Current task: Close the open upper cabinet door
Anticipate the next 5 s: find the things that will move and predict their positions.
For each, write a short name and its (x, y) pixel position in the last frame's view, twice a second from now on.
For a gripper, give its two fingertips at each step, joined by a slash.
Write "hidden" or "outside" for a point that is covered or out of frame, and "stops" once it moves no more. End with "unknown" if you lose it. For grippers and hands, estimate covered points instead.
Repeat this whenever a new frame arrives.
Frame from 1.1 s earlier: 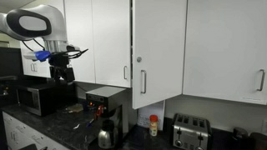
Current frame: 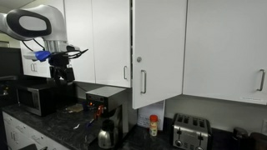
gripper: (70, 89)/(60, 87) (75, 84)/(65, 82) (85, 76)/(75, 76) (105, 67)/(94, 70) (120, 62)/(109, 66) (121, 61)/(110, 66) (121, 60)/(110, 65) (130, 49)/(119, 56) (138, 42)/(127, 49) (138, 44)/(127, 48) (138, 45)/(126, 49)

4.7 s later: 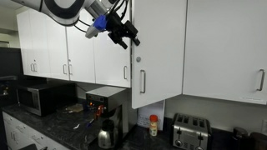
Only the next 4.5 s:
white cabinet door with lock: (158, 50) (157, 49) (155, 49) (154, 48) (153, 47) (153, 47) (154, 46) (155, 46) stops
gripper: (138, 44)/(127, 48) (137, 46)/(125, 49) (134, 48)/(122, 51) (132, 49)/(120, 53) (130, 51)/(119, 54) (129, 51)/(117, 54) (130, 51)/(120, 54) (129, 58)/(117, 61) (111, 61)/(98, 62) (94, 61)/(83, 62)

